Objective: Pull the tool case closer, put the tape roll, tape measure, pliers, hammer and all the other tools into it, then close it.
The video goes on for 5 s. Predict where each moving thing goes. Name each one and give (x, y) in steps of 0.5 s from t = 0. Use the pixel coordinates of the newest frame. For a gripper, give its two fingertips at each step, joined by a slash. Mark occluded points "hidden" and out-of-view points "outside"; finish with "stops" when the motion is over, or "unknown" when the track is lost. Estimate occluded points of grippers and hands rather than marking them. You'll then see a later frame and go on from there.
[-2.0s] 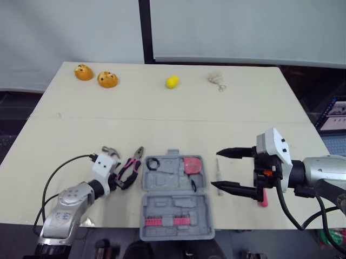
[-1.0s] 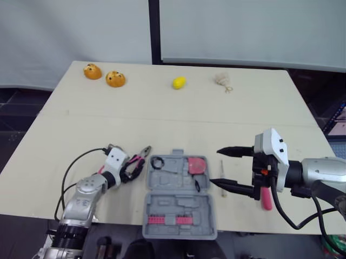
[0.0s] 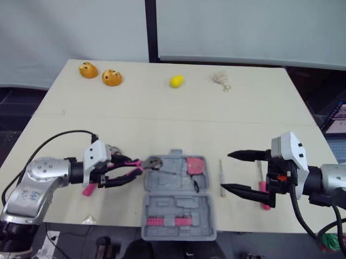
pink and black pliers: (132, 169) (158, 171) (178, 171) (178, 170) (178, 171) (171, 175) (166, 177) (165, 177) (163, 179) (162, 181) (162, 182)
left gripper: (132, 160)/(136, 177) (158, 161)/(160, 179) (177, 161)/(178, 178) (179, 160)/(179, 178) (179, 160)/(179, 179) (148, 160)/(144, 184) (133, 164)/(128, 190) stops
right gripper: (227, 155)/(220, 185) (212, 160)/(207, 189) (196, 166)/(194, 188) (190, 170)/(188, 184) (189, 174)/(189, 178) (183, 175)/(182, 178) (179, 175)/(178, 179) (177, 176)/(176, 179) (175, 177)/(175, 181) (174, 179)/(174, 183) (164, 168)/(162, 176)

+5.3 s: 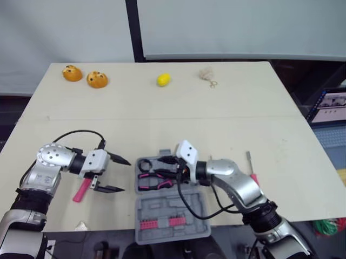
left gripper: (131, 165)/(125, 190) (131, 166)/(125, 191) (134, 164)/(128, 190) (139, 162)/(133, 189) (140, 162)/(134, 188) (115, 154)/(116, 178) (63, 163)/(74, 183) (67, 172)/(77, 192) (108, 181)/(111, 205) (135, 189)/(134, 208) (139, 194)/(139, 199)
right gripper: (157, 159)/(154, 171) (160, 172)/(160, 174) (164, 174)/(164, 177) (167, 174)/(167, 176) (172, 169)/(172, 172) (267, 171)/(252, 194) (323, 178)/(309, 202) (311, 180)/(301, 204) (255, 179)/(249, 203) (217, 180)/(215, 198) (208, 186)/(208, 192)

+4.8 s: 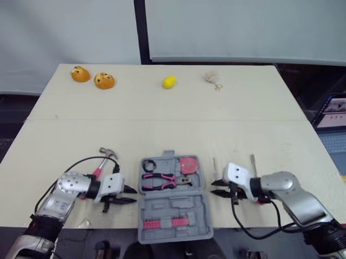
pink and black pliers: (166, 182) (167, 181) (171, 177) (170, 167) (168, 161) stops
grey tool case: (174, 199) (175, 198) (178, 193) (176, 181) (172, 176) stops
left gripper: (137, 193)/(137, 201) (142, 195)/(142, 197) (149, 188)/(148, 190) (150, 176)/(149, 178) (148, 170)/(146, 172) (146, 170)/(144, 172) (146, 171)/(145, 172) (146, 171)/(144, 173) (125, 167)/(126, 178) (66, 163)/(76, 180) (38, 166)/(53, 180)
right gripper: (211, 184)/(210, 192) (205, 189)/(205, 192) (204, 186)/(204, 188) (201, 177)/(201, 179) (197, 172)/(197, 174) (196, 173)/(196, 174) (197, 173)/(197, 174) (199, 173)/(199, 176) (235, 169)/(230, 177) (309, 171)/(295, 189) (339, 171)/(322, 189)

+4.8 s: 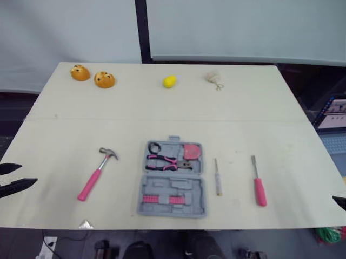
clear tester screwdriver: (217, 177) (217, 177) (217, 177) (217, 177) (216, 177) (222, 180) (223, 188) (218, 183) stops
left gripper: (23, 166)/(38, 179) (61, 166)/(75, 180) (95, 157)/(105, 176) (148, 154)/(145, 184) (171, 158)/(162, 190) (175, 159)/(165, 191) (178, 160)/(168, 192) (178, 160)/(168, 192) (177, 156)/(170, 188) stops
right gripper: (345, 177)/(332, 196) (330, 162)/(308, 179) (286, 162)/(263, 176) (251, 166)/(228, 171) (227, 171)/(211, 172) (226, 178)/(217, 179) (225, 187)/(221, 188) (220, 182)/(214, 182) (230, 165)/(219, 185) (218, 173)/(226, 187) (214, 179)/(222, 186)

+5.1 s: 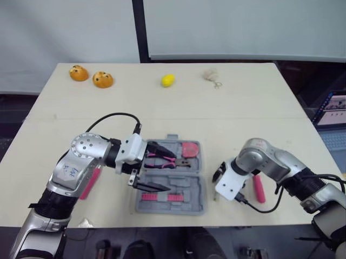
clear tester screwdriver: (218, 183) (224, 186) (223, 195) (230, 180) (228, 179) (226, 178) (226, 178) (221, 177) (208, 172) (195, 167) (174, 170)
left gripper: (177, 157)/(171, 189) (178, 156)/(173, 187) (182, 156)/(177, 188) (183, 156)/(177, 188) (182, 157)/(176, 189) (183, 156)/(176, 188) (183, 155)/(176, 186) (177, 155)/(170, 186) (163, 157)/(156, 186) (149, 159)/(142, 187) (129, 162)/(123, 188)
right gripper: (214, 181)/(220, 185) (222, 184)/(225, 187) (222, 193)/(220, 196) (230, 175)/(225, 177) (244, 172)/(228, 177) (249, 180)/(227, 186) (239, 183)/(220, 188) (227, 179)/(212, 181) (212, 173)/(202, 176) (197, 167)/(192, 171) (174, 168)/(172, 171)

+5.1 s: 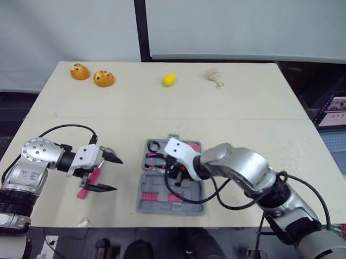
clear tester screwdriver: (168, 172) (164, 175) (163, 175) (163, 176) (162, 176) (163, 177) stops
left gripper: (123, 163)/(117, 189) (126, 163)/(120, 190) (128, 164)/(121, 190) (130, 164)/(123, 190) (132, 164)/(126, 191) (133, 163)/(127, 189) (134, 159)/(128, 185) (108, 163)/(108, 185) (74, 168)/(83, 185) (40, 174)/(57, 185) (51, 171)/(68, 181)
right gripper: (167, 170)/(165, 173) (163, 174)/(162, 177) (162, 173)/(160, 176) (158, 171)/(156, 174) (154, 168)/(153, 171) (155, 170)/(155, 172) (161, 174)/(161, 176) (210, 175)/(205, 181) (270, 175)/(259, 187) (331, 175)/(313, 193) (338, 168)/(316, 182)

